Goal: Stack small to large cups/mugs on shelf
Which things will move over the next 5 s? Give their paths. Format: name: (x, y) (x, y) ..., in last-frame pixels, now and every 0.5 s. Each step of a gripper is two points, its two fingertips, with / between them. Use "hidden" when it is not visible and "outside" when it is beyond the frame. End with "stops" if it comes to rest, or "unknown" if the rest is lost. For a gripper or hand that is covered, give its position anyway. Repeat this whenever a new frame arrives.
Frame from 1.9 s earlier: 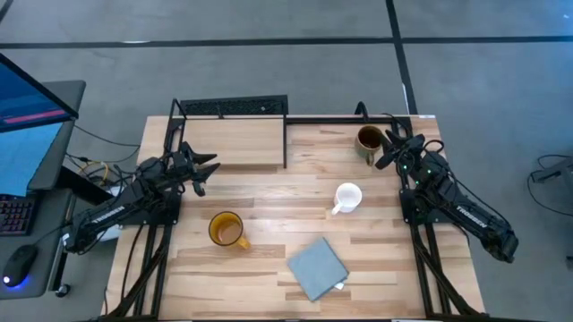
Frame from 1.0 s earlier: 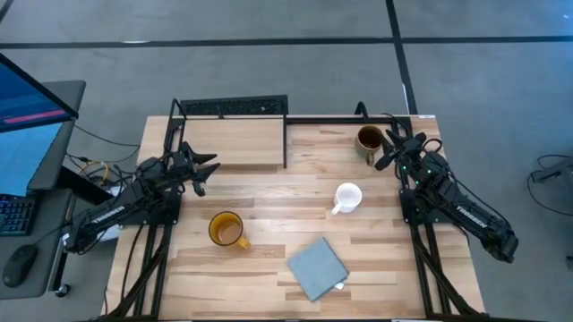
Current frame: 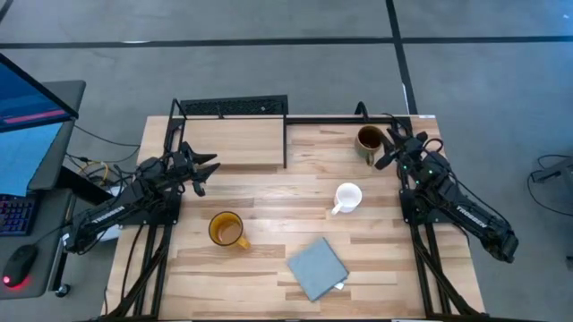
robot's right gripper: (381, 133)/(387, 129) (379, 133)/(384, 128) (386, 129)/(391, 124) (371, 128)/(376, 122) (361, 132)/(364, 124) (356, 134)/(359, 125) (350, 133)/(354, 125) (353, 136)/(357, 129) (360, 134)/(366, 129) (363, 140)/(369, 136) (357, 144)/(363, 140)

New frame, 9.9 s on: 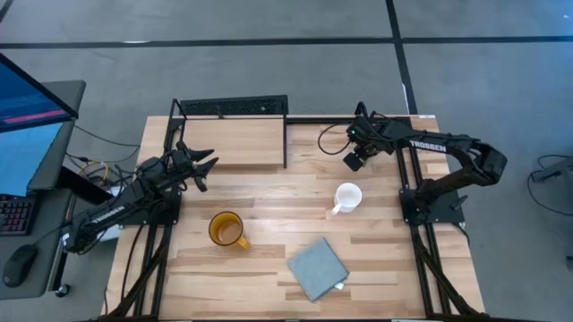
olive green mug: (367, 145) (355, 137) (334, 149) (310, 169) (287, 188) (279, 194) (275, 197) stops
robot's right gripper: (358, 151)/(359, 150) (347, 141)/(349, 140) (328, 145)/(329, 143) (305, 179)/(306, 177) (282, 205)/(282, 203) (275, 211)/(276, 209) (271, 211)/(272, 207) (268, 209)/(269, 198) (273, 188)/(274, 175) (302, 157)/(304, 144) (333, 147)/(336, 136)

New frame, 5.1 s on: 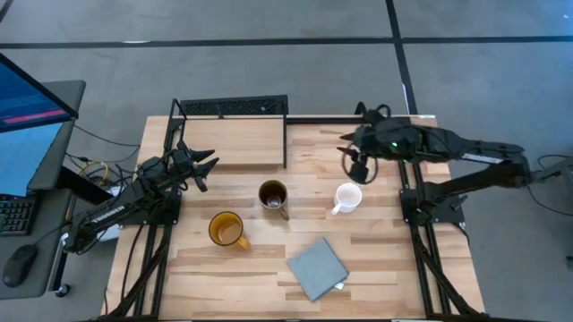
robot's left gripper: (215, 151)/(219, 158) (215, 151)/(219, 158) (215, 151)/(219, 158) (215, 151)/(219, 158) (212, 149)/(214, 157) (210, 147)/(212, 154) (211, 150)/(213, 162) (224, 153)/(225, 167) (234, 167)/(231, 181) (241, 165)/(238, 178) (257, 160)/(259, 173)
robot's right gripper: (338, 148)/(341, 138) (351, 157)/(354, 148) (356, 164)/(360, 155) stops

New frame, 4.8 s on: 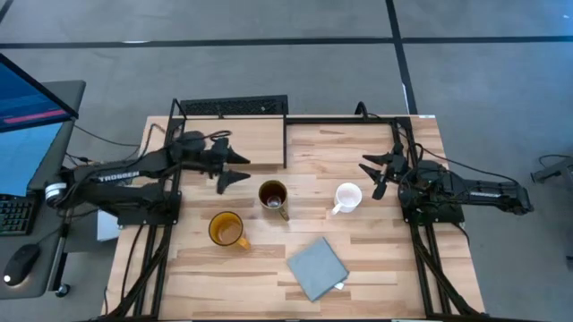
olive green mug: (274, 198) (274, 198) (274, 198) (274, 198) (274, 198) (273, 199) (270, 201) (270, 196) (264, 182) (254, 153) (256, 138)
robot's left gripper: (251, 161)/(251, 174) (263, 164)/(266, 177) (265, 173)/(269, 185) (266, 177)/(269, 190) (266, 179)/(270, 191) (268, 181)/(271, 189) (271, 189)/(272, 193) (270, 185)/(270, 186) (265, 169)/(265, 170) (255, 139)/(255, 140) (259, 120)/(259, 121)

